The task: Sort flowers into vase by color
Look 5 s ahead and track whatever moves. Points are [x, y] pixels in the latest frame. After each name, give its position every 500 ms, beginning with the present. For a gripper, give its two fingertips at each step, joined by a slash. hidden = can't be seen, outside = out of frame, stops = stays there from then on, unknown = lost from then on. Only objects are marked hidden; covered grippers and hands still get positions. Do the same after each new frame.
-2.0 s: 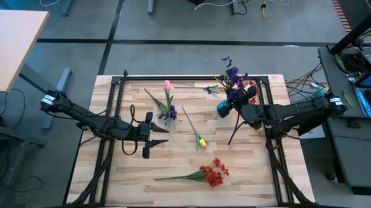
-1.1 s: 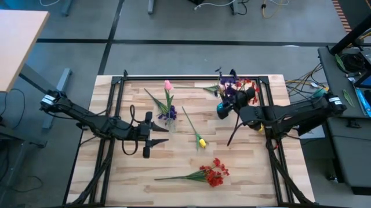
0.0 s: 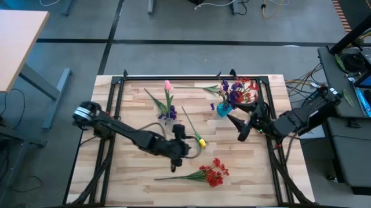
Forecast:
yellow tulip: [197, 133] [197, 133] [197, 133] [197, 134] [200, 135] [203, 137] [200, 140] [197, 142] [196, 141] [196, 136] [191, 127]
robot's left gripper: [192, 137]/[191, 146] [197, 132]/[194, 139] [197, 128]/[195, 135] [198, 131]/[196, 135] [197, 134]/[197, 134] [207, 139]/[207, 139] [204, 138]/[204, 138] [199, 144]/[199, 144] [196, 142]/[196, 142] [196, 141]/[196, 141] [181, 131]/[181, 139]
robot's right gripper: [227, 114]/[233, 104] [227, 123]/[231, 112] [226, 124]/[231, 113] [226, 124]/[231, 113] [226, 127]/[230, 115] [229, 145]/[230, 130] [224, 151]/[225, 137] [202, 152]/[203, 139] [194, 148]/[195, 138] [193, 140]/[194, 136] [189, 133]/[189, 133]

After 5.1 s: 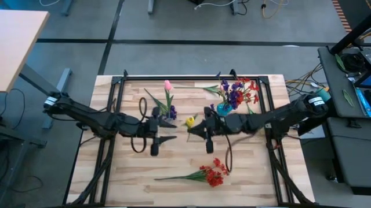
yellow tulip: [190, 124] [190, 107] [168, 107] [168, 104] [169, 104] stops
robot's left gripper: [177, 127]/[177, 136] [161, 124]/[161, 132] [157, 120]/[159, 127] [157, 119]/[159, 126] [157, 119]/[159, 126] [160, 124]/[162, 131] [174, 144]/[175, 152] [180, 156]/[179, 169] [185, 170]/[182, 182] [186, 175]/[186, 183] [186, 177]/[185, 177]
robot's right gripper: [187, 130]/[187, 130] [182, 113]/[182, 113] [167, 112]/[167, 112] [168, 109]/[168, 109] [170, 114]/[173, 107] [180, 118]/[183, 107] [200, 133]/[203, 123] [216, 153]/[218, 144] [222, 164]/[224, 154] [225, 168]/[226, 158] [227, 170]/[227, 160]

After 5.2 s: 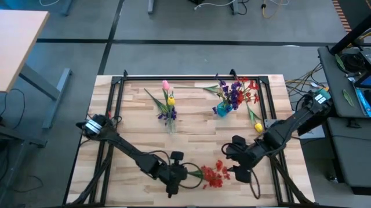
red flower bunch: [207, 174] [206, 171] [205, 168] [203, 165] [208, 150] [213, 136] [219, 121] [233, 102] [247, 83] [244, 86] [241, 89]
robot's left gripper: [186, 172]/[186, 173] [182, 170]/[182, 170] [182, 163]/[182, 163] [196, 162]/[196, 162] [201, 156]/[201, 156] [202, 153]/[202, 155] [200, 135]/[201, 147] [197, 132]/[199, 143] [193, 128]/[195, 139] [189, 129]/[191, 139] [183, 128]/[185, 139]
robot's right gripper: [228, 170]/[227, 159] [230, 163]/[229, 152] [213, 163]/[213, 151] [204, 162]/[203, 149] [201, 166]/[199, 154] [196, 155]/[196, 153] [215, 121]/[215, 121] [238, 93]/[238, 93] [236, 87]/[236, 87] [234, 88]/[234, 88] [231, 90]/[234, 88]

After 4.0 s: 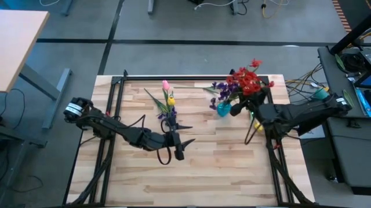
red flower bunch: [247, 83] [244, 86] [241, 89] [238, 92] [237, 96] [237, 98] stops
robot's left gripper: [193, 128]/[195, 139] [189, 129]/[191, 139] [183, 128]/[185, 139] [179, 125]/[182, 136] [176, 119]/[179, 130] [174, 116]/[179, 127] [174, 116]/[179, 126] [173, 116]/[178, 127] [165, 113]/[171, 127] [145, 114]/[149, 126] [145, 114]/[149, 125]
robot's right gripper: [236, 87]/[236, 87] [234, 88]/[234, 88] [231, 90]/[234, 88] [227, 95]/[234, 90] [228, 102]/[235, 97] [228, 107]/[235, 102] [232, 108]/[239, 102] [235, 114]/[240, 107] [241, 127]/[245, 121] [244, 133]/[248, 127] [247, 138]/[251, 132]

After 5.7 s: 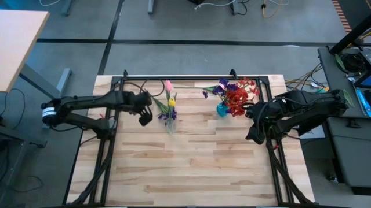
purple flower bunch: [164, 109] [164, 109] [164, 109] [164, 109] [164, 109] [169, 102] [166, 78] [151, 52] [142, 62] [159, 93] [181, 113]
robot's left gripper: [140, 106]/[147, 115] [138, 92]/[145, 102] [143, 74]/[147, 84] [150, 91]/[151, 100] [153, 96]/[152, 105] [152, 102]/[152, 102] [147, 90]/[147, 90] [136, 57]/[136, 57] [150, 78]/[150, 78] [168, 108]/[168, 108] [186, 120]/[186, 120]
robot's right gripper: [247, 138]/[250, 132] [247, 138]/[249, 132] [246, 138]/[249, 132] [246, 138]/[249, 132] [246, 138]/[249, 132] [245, 138]/[248, 132] [245, 138]/[248, 132] [242, 138]/[244, 131] [240, 140]/[239, 132] [228, 144]/[224, 134] [208, 140]/[205, 128]

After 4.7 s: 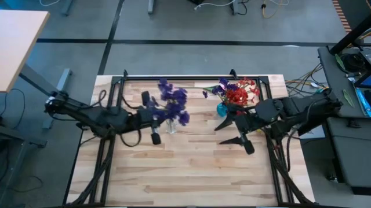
purple flower bunch: [169, 105] [188, 118] [193, 124] [199, 123] [206, 122] [222, 118] [231, 111] [236, 115] [243, 116] stops
robot's left gripper: [176, 113]/[176, 113] [189, 124]/[189, 124] [193, 126]/[193, 126] [195, 126]/[195, 127] [195, 125]/[196, 129] [198, 130]/[199, 144] [211, 136]/[212, 149] [208, 123]/[216, 136] [211, 126]/[219, 141] [213, 124]/[224, 135] [222, 117]/[232, 128]
robot's right gripper: [219, 143]/[215, 131] [203, 137]/[200, 124] [192, 131]/[191, 112] [190, 131]/[189, 121] [198, 128]/[198, 128] [220, 126]/[220, 125] [223, 120]/[223, 120] [228, 124]/[228, 123] [233, 126]/[233, 126] stops

